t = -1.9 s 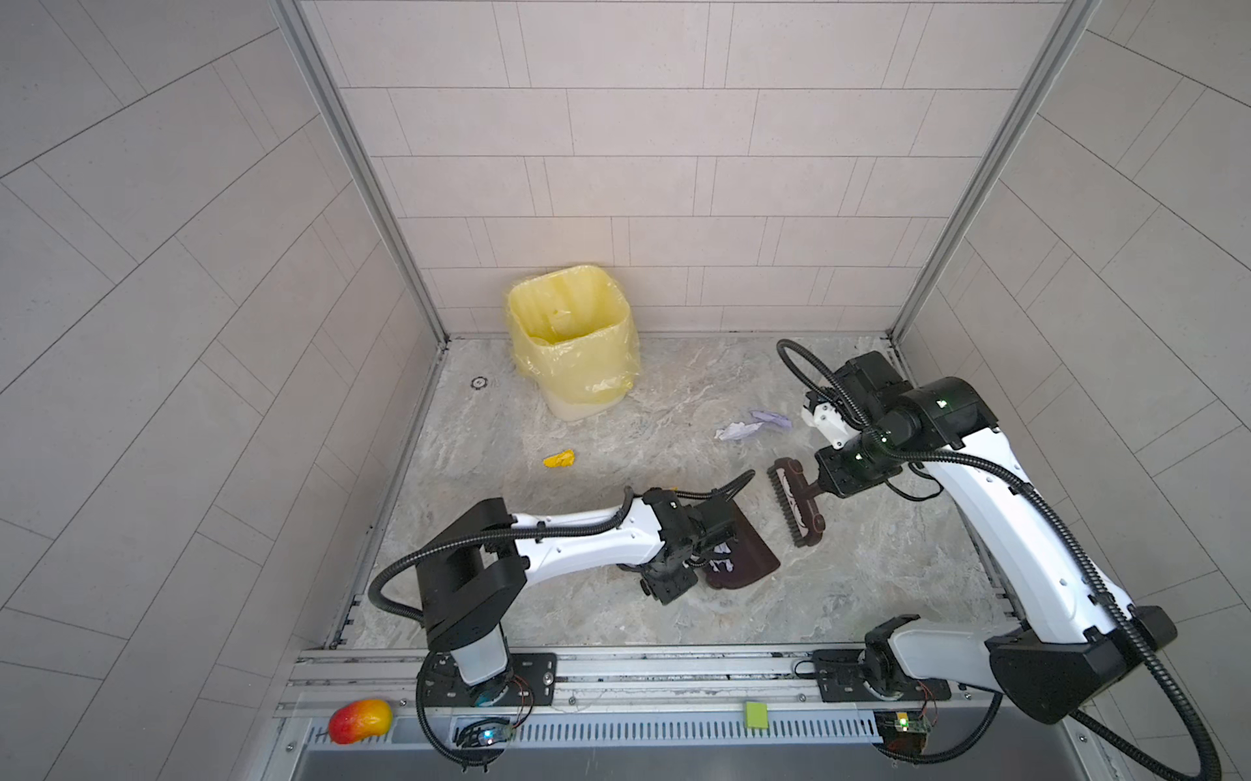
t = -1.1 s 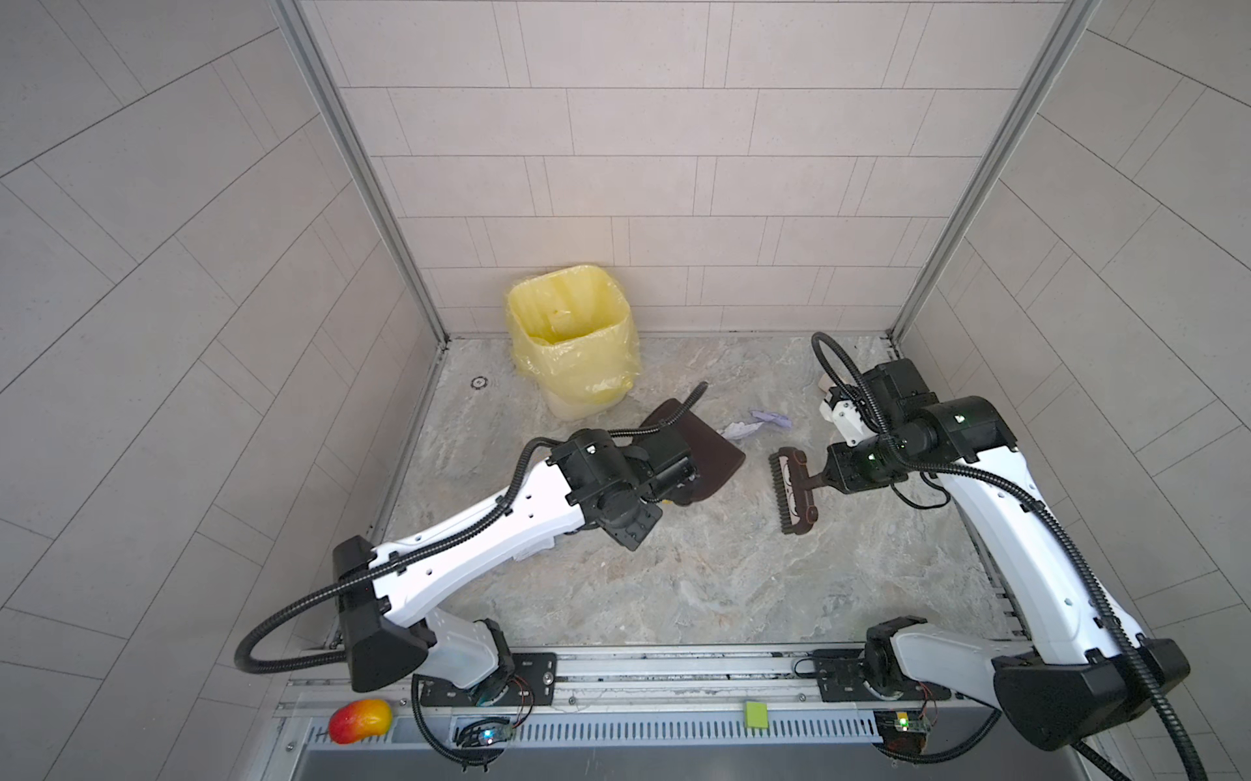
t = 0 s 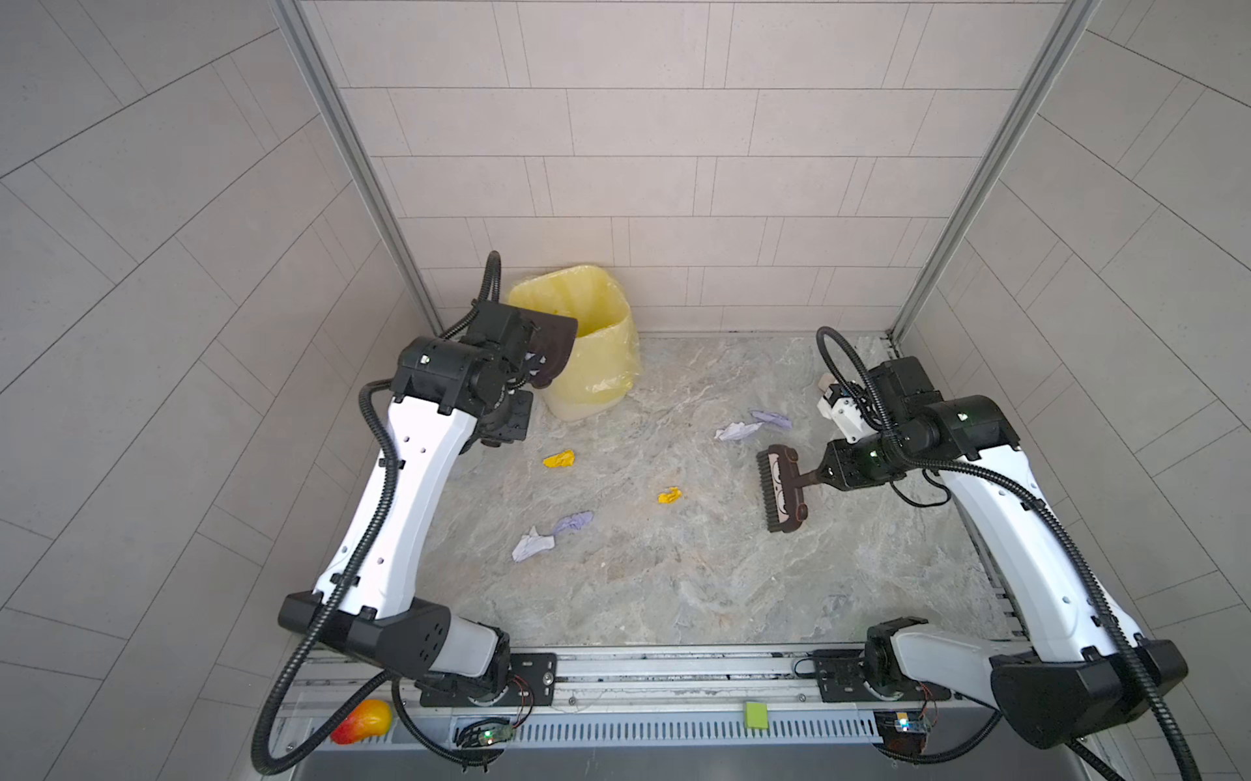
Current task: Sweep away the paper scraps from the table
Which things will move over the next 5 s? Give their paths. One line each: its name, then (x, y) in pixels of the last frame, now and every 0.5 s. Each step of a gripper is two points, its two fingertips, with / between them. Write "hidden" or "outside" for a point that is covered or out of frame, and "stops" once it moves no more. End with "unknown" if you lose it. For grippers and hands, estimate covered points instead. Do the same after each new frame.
brown dustpan: (532, 348) (527, 320) (522, 298) (524, 282) (534, 274) (550, 267) (563, 245) (585, 290) (587, 361) (581, 390) (585, 401)
brown hand brush: (792, 486) (792, 490) (786, 494) (781, 495) (779, 495) (781, 491) (796, 468) (778, 426) (737, 408) (719, 426) (723, 449)
small lavender paper scrap: (534, 361) (535, 328) hidden hidden hidden hidden hidden hidden hidden hidden hidden
left gripper: (508, 377)/(522, 383) (508, 348)/(522, 353) (513, 324)/(524, 332) (523, 311)/(529, 321) (532, 310)/(534, 314) (542, 309)/(542, 298) (554, 295)/(557, 286) (568, 332)/(576, 334) (565, 398)/(576, 405) (560, 428)/(572, 435) (563, 438)/(575, 446)
right gripper: (805, 473)/(807, 484) (805, 475)/(807, 487) (802, 478)/(805, 489) (800, 478)/(803, 489) (799, 476)/(803, 488) (799, 473)/(803, 484) (809, 454)/(813, 466) (791, 418)/(796, 428) (749, 401)/(755, 412) (730, 414)/(738, 424) (733, 432)/(743, 439)

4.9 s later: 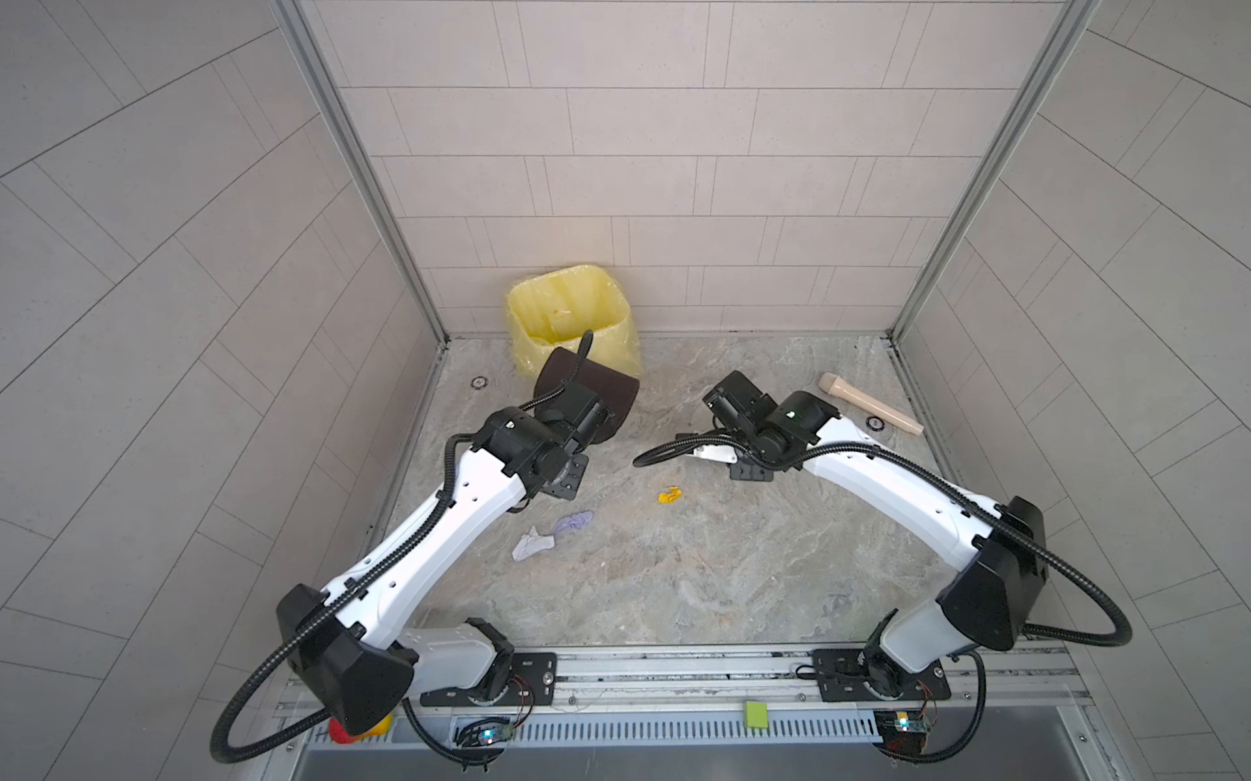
brown dustpan: (582, 398) (596, 414) (606, 430) (655, 486) (694, 541) (706, 551) (715, 556) (717, 556) (717, 556) (716, 554) (713, 530)
brown hand brush: (719, 447) (739, 455) (754, 459) (785, 463) (801, 471) (800, 485) (794, 496) (803, 490) (773, 507) (781, 503) (796, 486)
white paper scrap: hidden hidden hidden hidden (764, 514) (763, 515) (757, 519) (755, 518) (729, 537) (716, 546) (713, 521)
left gripper: (561, 435)/(573, 443) (571, 447)/(582, 455) (577, 461)/(588, 469) (616, 510)/(625, 520) (647, 558)/(655, 570) (658, 565)/(666, 576) (666, 566)/(674, 578) (668, 566)/(676, 578) (669, 568)/(676, 579) (667, 567)/(675, 578) (667, 543)/(674, 555)
right gripper: (729, 430)/(739, 437) (749, 439)/(758, 447) (762, 443)/(772, 451) (790, 446)/(799, 455) (807, 453)/(815, 463) (804, 466)/(811, 476) (800, 474)/(808, 484) (809, 471)/(816, 481) (779, 487)/(787, 497) (787, 483)/(795, 495) (804, 470)/(810, 482)

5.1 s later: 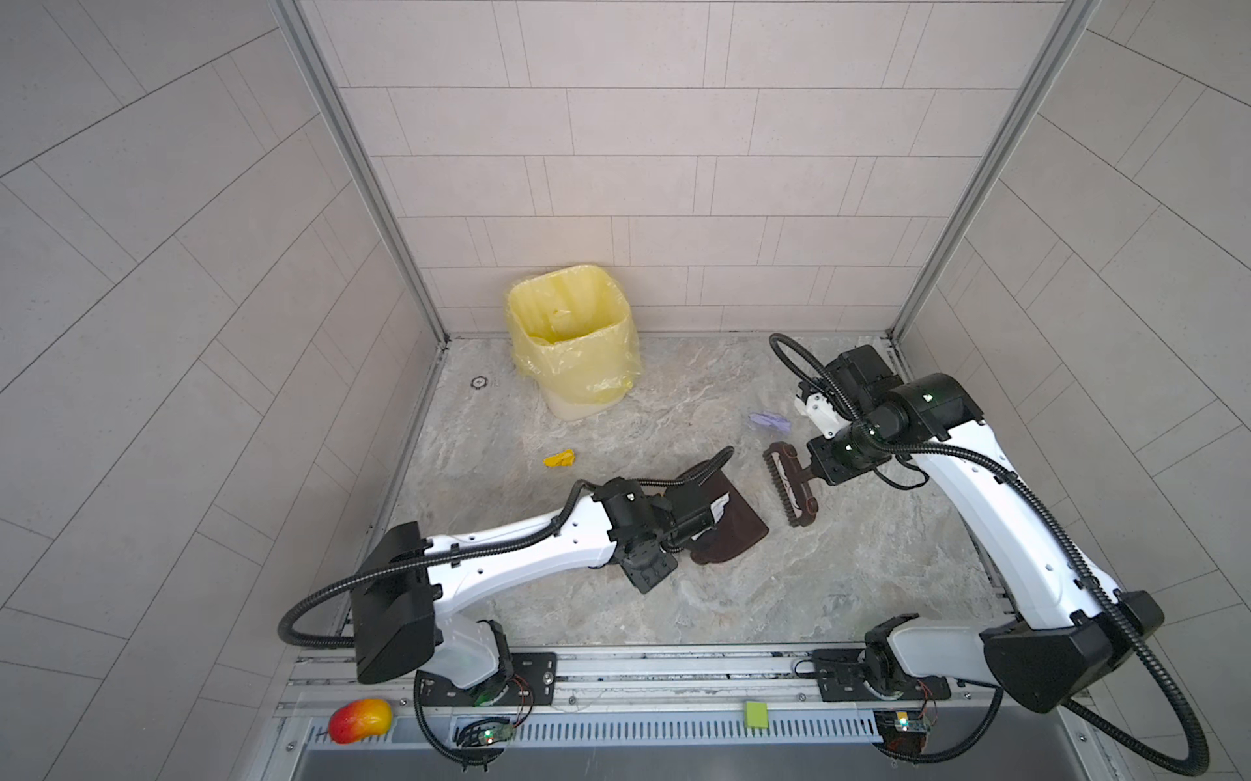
brown dustpan: (711, 521) (659, 441) (602, 383) (564, 352) (527, 322) (518, 298) (524, 277) (549, 273) (548, 268) (576, 287) (639, 334)
brown hand brush: (800, 480) (792, 479) (791, 481) (790, 486) (788, 490) (785, 493) (781, 494) (780, 494) (783, 495) (793, 466) (813, 403)
white paper scrap: (713, 512) (658, 431) (602, 371) (573, 342) (543, 312) hidden hidden hidden hidden hidden hidden
left gripper: (667, 535)/(674, 547) (620, 462)/(629, 472) (569, 410)/(581, 418) (539, 382)/(551, 389) (508, 353)/(522, 359) (509, 332)/(519, 339) (524, 313)/(529, 324) (543, 316)/(543, 305) (541, 315)/(542, 303) (565, 333)/(569, 327) (620, 373)/(629, 380)
right gripper: (807, 467)/(813, 478) (803, 464)/(807, 475) (803, 465)/(807, 477) (803, 469)/(807, 481) (803, 473)/(807, 485) (802, 475)/(806, 487) (800, 476)/(804, 488) (800, 476)/(804, 488) (802, 478)/(806, 489) (810, 453)/(814, 464) (823, 398)/(827, 410)

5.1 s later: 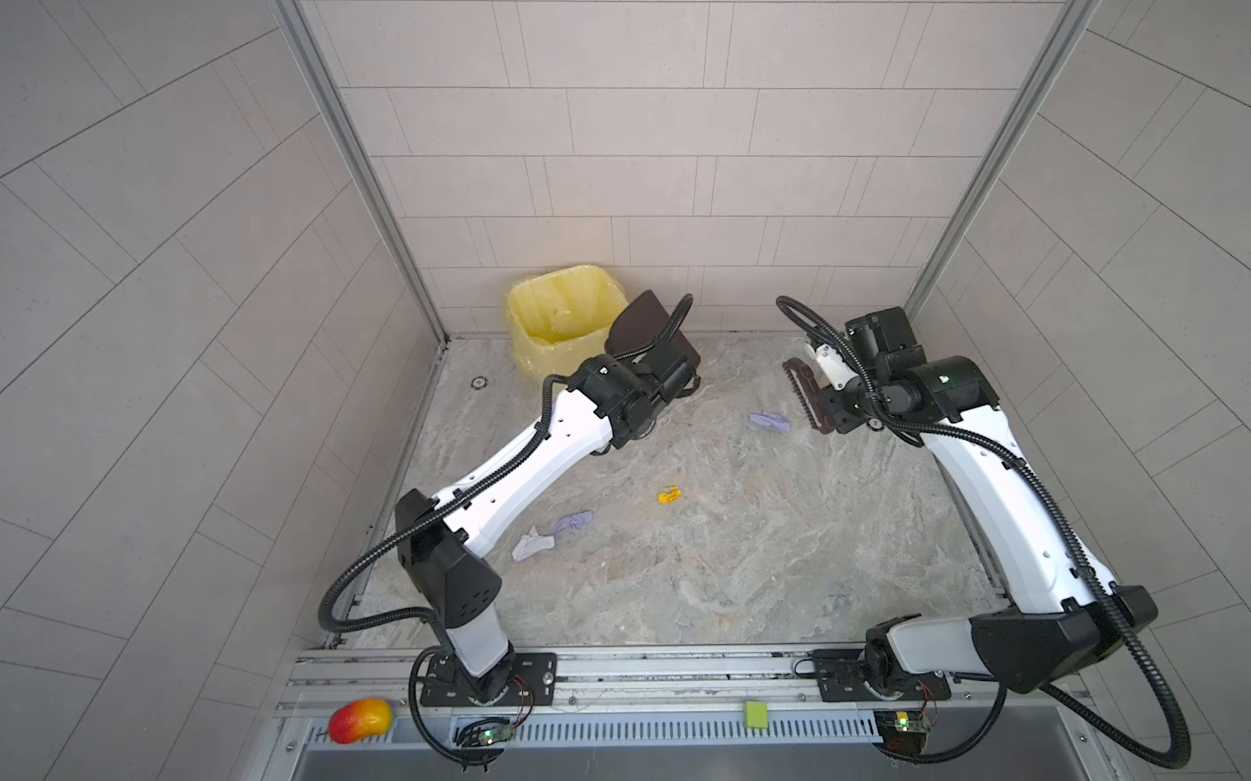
brown dustpan: (647, 340) (667, 422) (680, 463) (668, 468) (677, 484) (692, 515) (708, 539) (727, 542) (734, 539) stops
brown hand brush: (815, 394) (786, 387) (772, 392) (758, 411) (758, 461) (792, 467) (818, 469) (816, 489) (813, 490) (809, 494) (798, 501)
purple paper scrap: (770, 420) (770, 420) (770, 420) hidden hidden (778, 510) stops
left gripper: (628, 379)/(637, 387) (631, 449)/(641, 459) (639, 487)/(649, 499) (626, 494)/(636, 505) (633, 506)/(643, 518) (646, 532)/(654, 543) (661, 553)/(669, 565) (678, 553)/(686, 565) (687, 549)/(695, 561) stops
right gripper: (825, 390)/(829, 402) (798, 381)/(803, 390) (778, 381)/(786, 388) (764, 399)/(774, 407) (767, 445)/(777, 453) (798, 449)/(807, 457) (819, 448)/(827, 457) (814, 465)/(824, 473) (810, 465)/(820, 473) (805, 469)/(815, 476) (794, 478)/(804, 486)

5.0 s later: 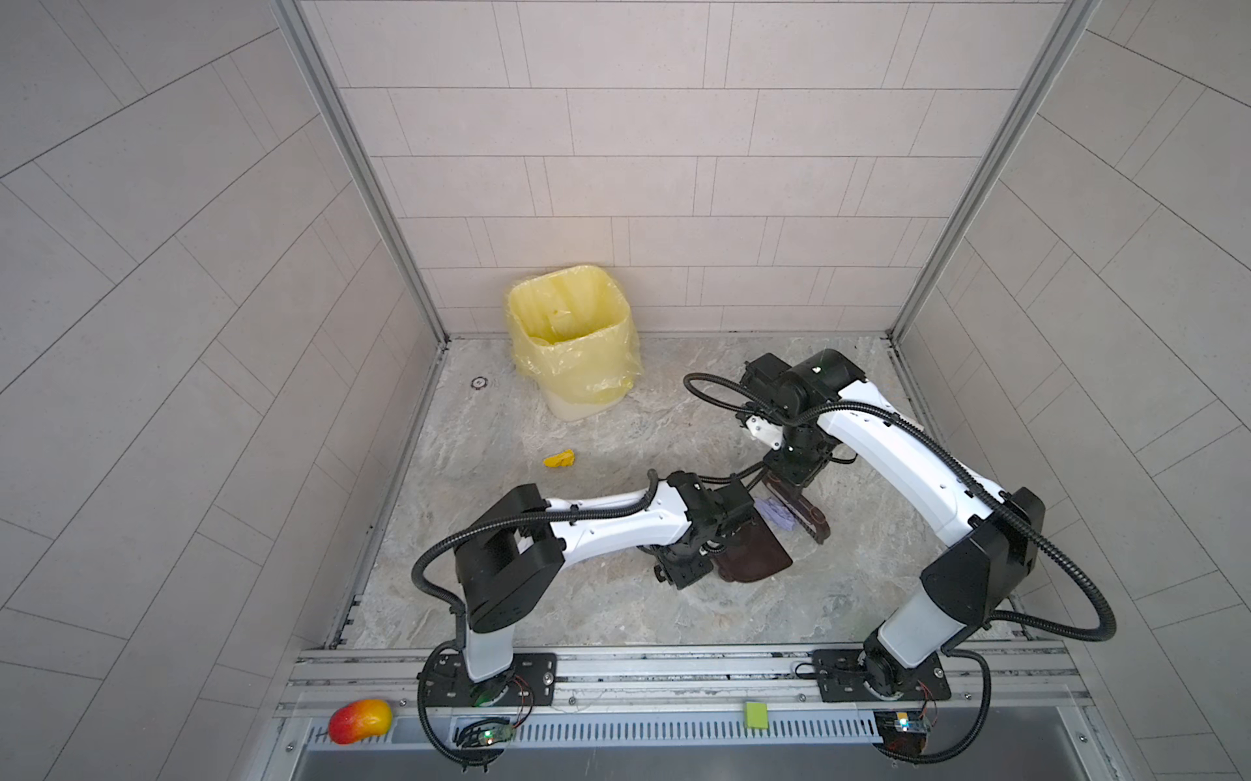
brown dustpan: (737, 541) (737, 541) (737, 535) (730, 506) (679, 447) (626, 392) (570, 362) (528, 334) (523, 311) (510, 286) (529, 278)
brown hand brush: (798, 502) (762, 519) (784, 494) (804, 481) (789, 484) (785, 481) (779, 485) (774, 490) (774, 496) stops
purple paper scrap: (774, 514) (733, 553) (735, 543) (726, 514) (676, 461) (622, 404) (571, 378) (534, 351) (534, 322) hidden hidden
left gripper: (690, 553)/(698, 564) (690, 553)/(698, 564) (690, 547)/(698, 559) (685, 520)/(693, 531) (638, 467)/(648, 479) (589, 416)/(599, 426) (541, 389)/(553, 396) (506, 362)/(520, 368) (507, 338)/(520, 344) (510, 319)/(518, 328) (527, 320)/(528, 311)
right gripper: (794, 478)/(803, 486) (764, 496)/(774, 504) (792, 472)/(800, 482) (812, 465)/(818, 477) (801, 466)/(807, 478) (799, 463)/(805, 475) (795, 466)/(801, 478) (792, 470)/(798, 482) stops

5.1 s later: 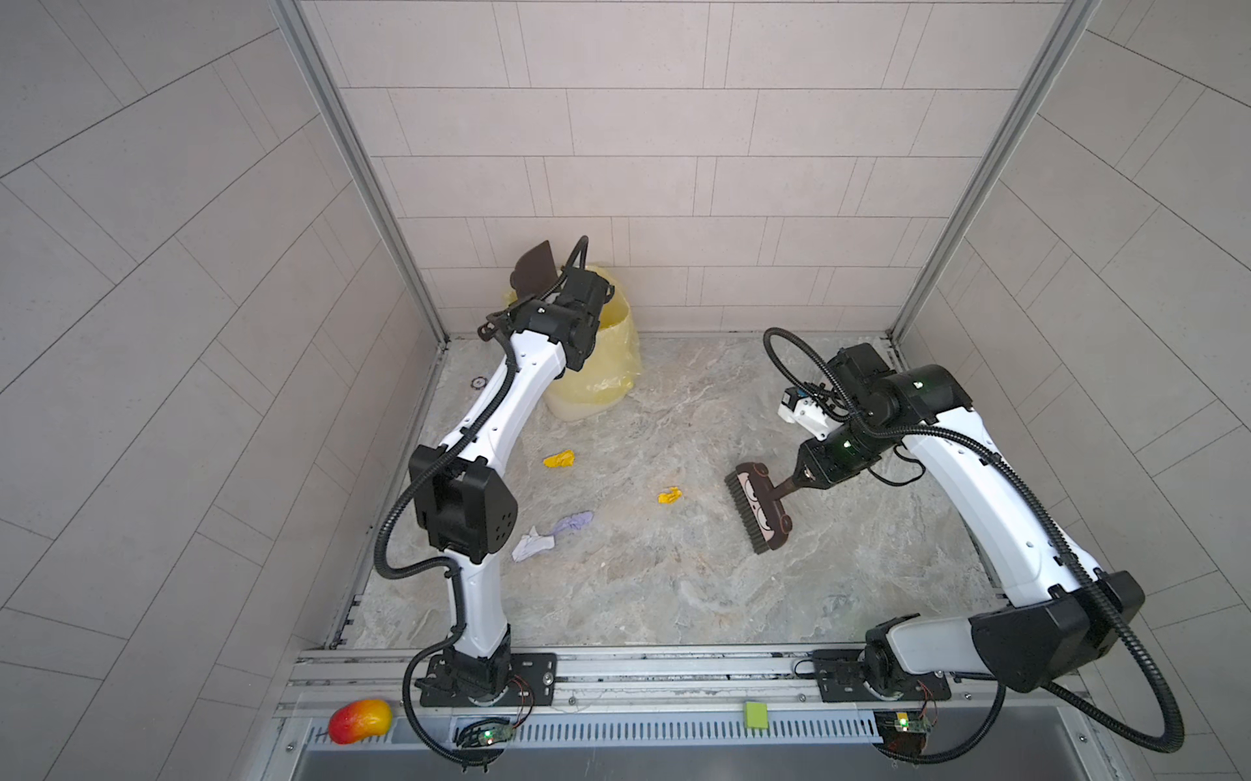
brown dustpan: (532, 277) (536, 259) (543, 281) (558, 334) (584, 385) (631, 439) (669, 494) (692, 522) (710, 538) stops
brown hand brush: (770, 502) (765, 499) (716, 477) (671, 465) (705, 480) (763, 483) (786, 467) (794, 467) (799, 471) (794, 483) (788, 490)
yellow paper scrap: (669, 496) (669, 496) hidden hidden hidden hidden (756, 508) stops
left gripper: (530, 320)/(530, 308) (530, 305)/(531, 294) (534, 326)/(540, 323) (542, 374)/(554, 381) (560, 423)/(572, 430) (599, 468)/(610, 478) (632, 512)/(641, 524) (649, 537)/(657, 549) (663, 552)/(670, 563) stops
right gripper: (790, 476)/(796, 488) (787, 474)/(793, 486) (742, 454)/(747, 466) (699, 444)/(702, 456) (733, 460)/(737, 471) (793, 464)/(796, 476) (812, 449)/(815, 461) (809, 450)/(815, 461) (804, 453)/(812, 462) (794, 460)/(803, 469) (786, 467)/(796, 474)

